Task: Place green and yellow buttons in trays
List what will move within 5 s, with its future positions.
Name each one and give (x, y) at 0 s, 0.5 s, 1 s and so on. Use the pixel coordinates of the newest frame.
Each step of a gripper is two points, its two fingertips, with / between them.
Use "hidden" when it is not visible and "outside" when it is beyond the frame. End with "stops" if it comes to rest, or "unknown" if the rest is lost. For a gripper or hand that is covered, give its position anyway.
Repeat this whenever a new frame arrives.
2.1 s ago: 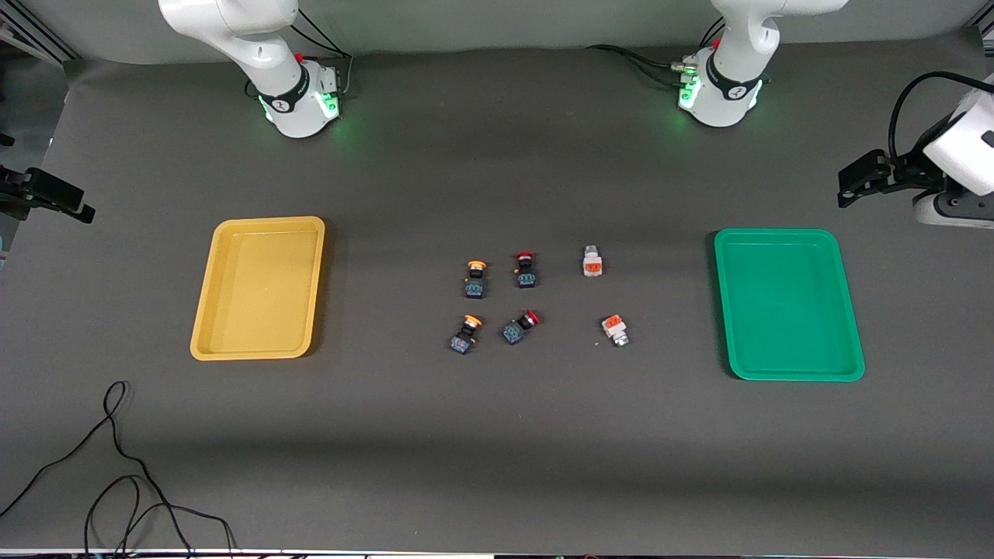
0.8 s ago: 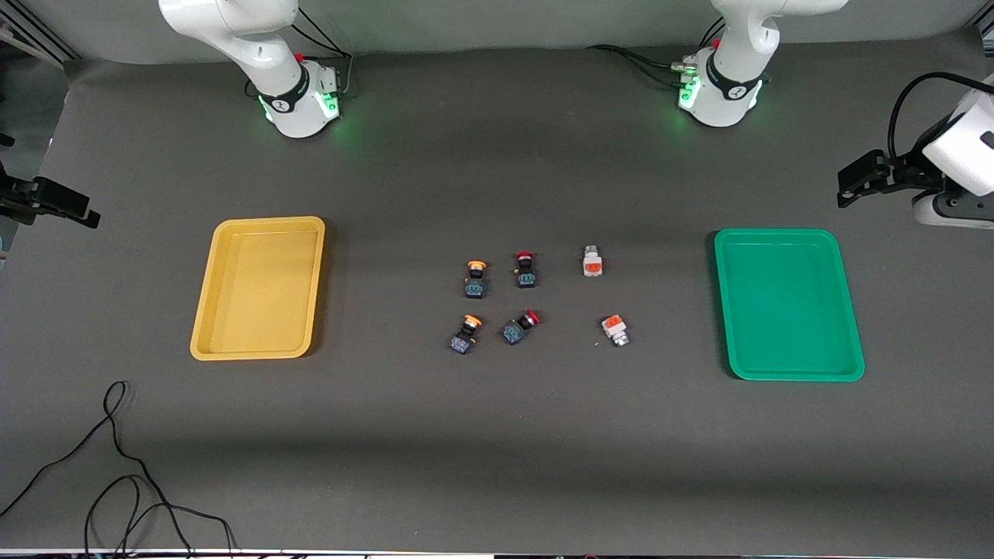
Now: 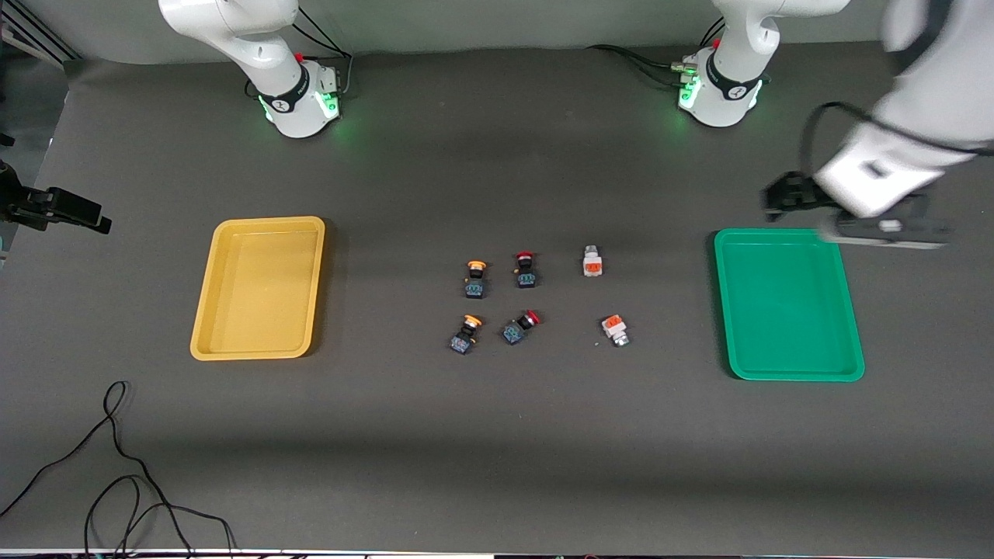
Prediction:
white button with orange tab: (592, 261) (592, 261) (592, 261) (592, 261) hidden hidden hidden hidden (663, 268) (732, 288) (788, 305)
robot's left gripper: (775, 216)/(839, 220) (630, 201)/(686, 202) (589, 196)/(641, 197) (571, 240)/(615, 241) (569, 253)/(609, 254) (570, 260)/(608, 260) (580, 263)/(598, 262) (592, 266)/(610, 264) (662, 266)/(683, 262) (799, 289)/(820, 286) (767, 304)/(786, 303)
robot's right gripper: (48, 224)/(106, 227) (49, 225)/(107, 228) (54, 227)/(111, 230) (56, 228)/(113, 230) (56, 228)/(114, 230) (56, 228)/(114, 230) (71, 230)/(129, 231) (115, 245)/(172, 241) (183, 268)/(235, 269) (273, 287)/(322, 292) (373, 288)/(419, 292)

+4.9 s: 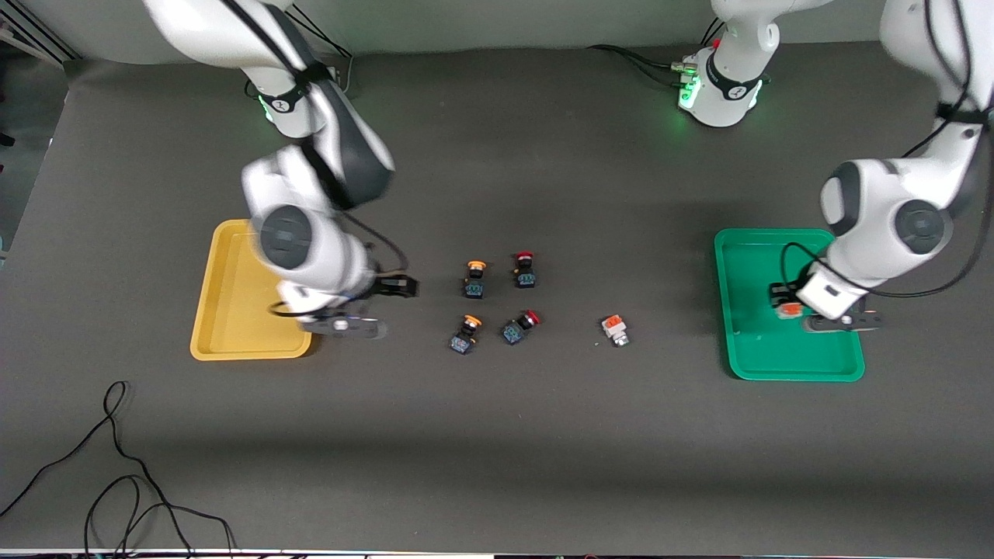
white button with orange tab: (789, 304) (780, 307) (771, 310) stops
yellow-capped black button: (475, 279) hidden hidden hidden hidden (353, 259) (319, 269) (268, 283) (256, 295) (269, 301) (272, 303)
robot's left gripper: (777, 304)/(796, 303) (753, 304)/(771, 304) (767, 305)/(803, 304) (805, 308)/(856, 305) (796, 309)/(852, 310) (680, 295)/(733, 290) (617, 294)/(664, 282) (587, 320)/(628, 308) (591, 332)/(629, 320) (602, 332)/(619, 326) (614, 336)/(632, 330)
robot's right gripper: (357, 288)/(404, 292) (427, 288)/(469, 293) (449, 284)/(489, 287) (459, 284)/(496, 287) (467, 285)/(484, 287) (402, 269)/(422, 272) (233, 265)/(253, 264) (230, 284)/(248, 284) (249, 302)/(266, 303) (264, 307)/(280, 307) (256, 308)/(291, 307)

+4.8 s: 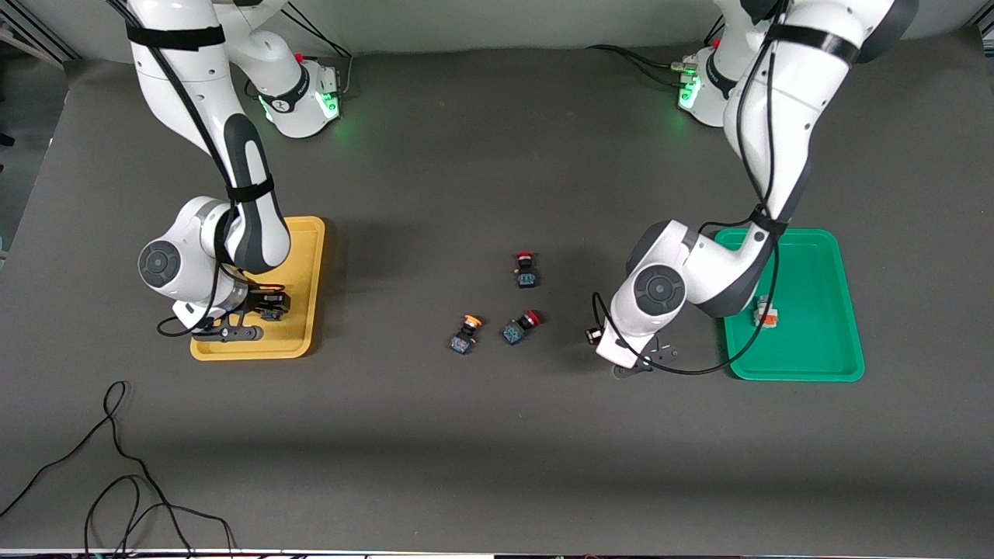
white button with orange tab: hidden (626, 311) (770, 315) (851, 315) (837, 314) (819, 313) (805, 312) stops
robot's left gripper: (603, 338)/(620, 332) (635, 315)/(656, 309) (763, 301)/(786, 300) (843, 306)/(865, 307) (796, 305)/(814, 306) (796, 306)/(817, 307) (818, 300)/(864, 303) (878, 282)/(933, 285) (882, 266)/(939, 270) (858, 219)/(923, 225) (825, 200)/(892, 208)
robot's right gripper: (260, 309)/(285, 309) (234, 300)/(271, 298) (188, 283)/(230, 281) (106, 250)/(160, 249) (79, 249)/(135, 251) (80, 240)/(135, 238) (95, 236)/(149, 235) (228, 278)/(276, 285) (324, 321)/(368, 338) (389, 327)/(429, 347) (432, 328)/(469, 347)

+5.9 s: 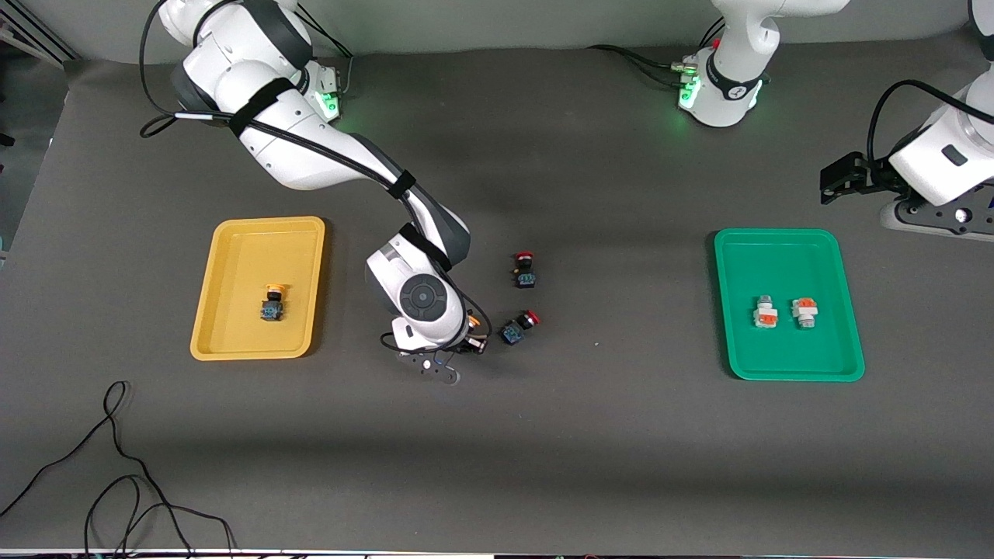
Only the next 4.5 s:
yellow-capped black button: (466, 334) (411, 323) (281, 283) (182, 268) (211, 288) (224, 295) (237, 303) (245, 307) stops
robot's right gripper: (450, 338)/(471, 348) (396, 333)/(414, 341) (244, 277)/(268, 279) (171, 282)/(191, 281) (209, 301)/(227, 300) (236, 316)/(253, 315) (193, 314)/(234, 311) (73, 247)/(126, 244) (20, 202)/(77, 205) (39, 205)/(95, 209)

